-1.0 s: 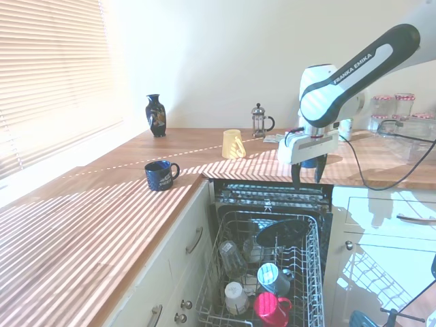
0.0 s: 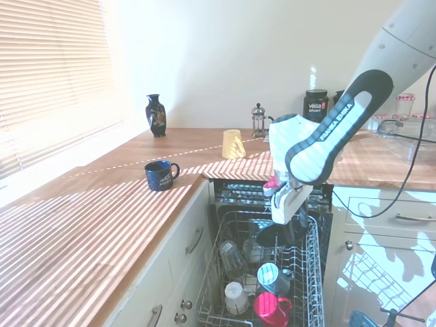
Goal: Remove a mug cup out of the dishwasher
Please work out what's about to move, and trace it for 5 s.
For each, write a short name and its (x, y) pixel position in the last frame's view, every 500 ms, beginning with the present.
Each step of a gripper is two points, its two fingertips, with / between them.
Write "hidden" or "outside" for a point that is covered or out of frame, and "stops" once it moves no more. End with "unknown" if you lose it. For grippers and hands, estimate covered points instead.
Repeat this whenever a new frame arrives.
red mug: (272, 311) (272, 311) (272, 311) (272, 311) (271, 312) (272, 313) (272, 313) (266, 315) (264, 315) (264, 307) (245, 263)
gripper: (303, 225)/(292, 241) (295, 261)/(289, 283) (289, 281)/(287, 304) (284, 284)/(284, 306) (286, 292)/(287, 314) (281, 298)/(281, 321) (282, 301)/(282, 323) (280, 307)/(280, 317) (280, 311)/(280, 314) (274, 303)/(274, 304) (255, 262)/(254, 263)

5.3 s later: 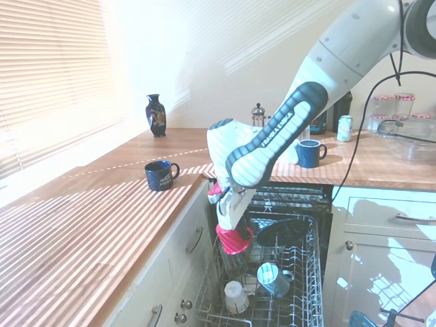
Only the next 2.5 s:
red mug: (234, 237) (233, 180) (242, 161) (253, 153) (256, 152) (257, 154)
gripper: (247, 235)/(246, 236) (243, 179)/(243, 180) (258, 153)/(258, 153) (263, 154)/(263, 154) (267, 160)/(267, 160) (266, 160)/(266, 160)

